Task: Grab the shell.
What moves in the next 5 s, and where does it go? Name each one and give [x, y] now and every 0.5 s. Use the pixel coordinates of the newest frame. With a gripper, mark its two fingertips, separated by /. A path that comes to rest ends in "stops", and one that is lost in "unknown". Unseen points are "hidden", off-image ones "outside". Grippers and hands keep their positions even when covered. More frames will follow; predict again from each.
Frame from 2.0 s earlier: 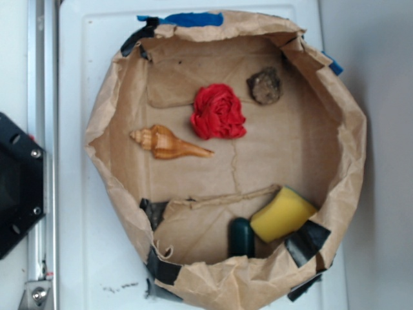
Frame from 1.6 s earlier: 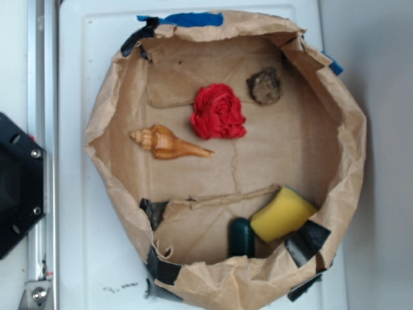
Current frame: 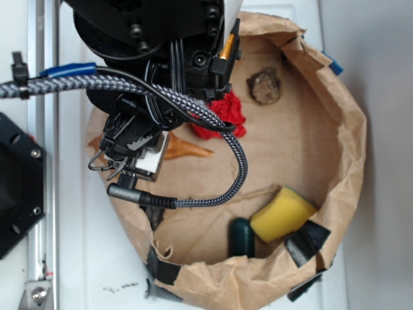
orange spiral seashell: [168, 143] [168, 143] [168, 143] [168, 143] [168, 144] [169, 144] [172, 143] [160, 132] [171, 117] [178, 111] [178, 111]
red crumpled paper: [218, 112] [218, 112] [218, 112] [218, 112] [218, 112] [218, 112] [218, 112] [218, 112] [222, 127] [223, 121] [223, 117]
black robot gripper: [150, 152]/[186, 68] [153, 154]/[185, 72] [162, 162]/[179, 90] [161, 170]/[173, 105] [152, 172]/[166, 116] [153, 165]/[162, 121] [156, 156]/[161, 130] [143, 146]/[151, 115] [128, 96]/[139, 62] [122, 82]/[135, 30] [131, 118]/[147, 25]

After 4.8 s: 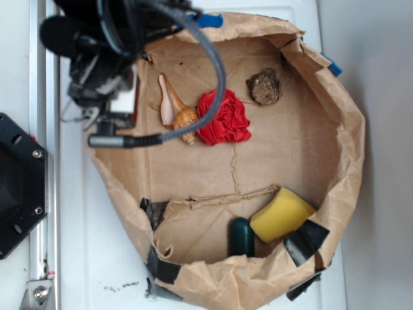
black robot gripper: [126, 103]/[139, 10] [140, 134]/[158, 44] [153, 141]/[171, 61] [159, 145]/[185, 74] [157, 145]/[191, 80] [151, 142]/[189, 81] [146, 139]/[186, 81] [150, 139]/[193, 81] [148, 138]/[193, 79] [152, 137]/[197, 78] [155, 140]/[198, 86]

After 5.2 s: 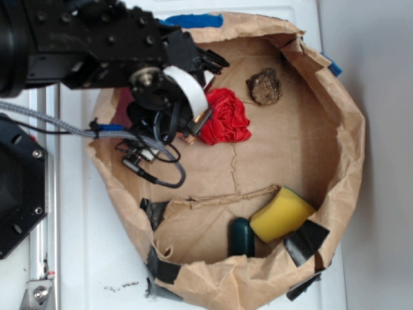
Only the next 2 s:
red crumpled paper: [223, 117] [224, 118] [225, 119] [228, 122] [229, 124]
black robot gripper: [156, 142]/[197, 90] [159, 138]/[190, 100] [163, 134]/[183, 110] [169, 125]/[189, 101] [184, 106]/[202, 80]

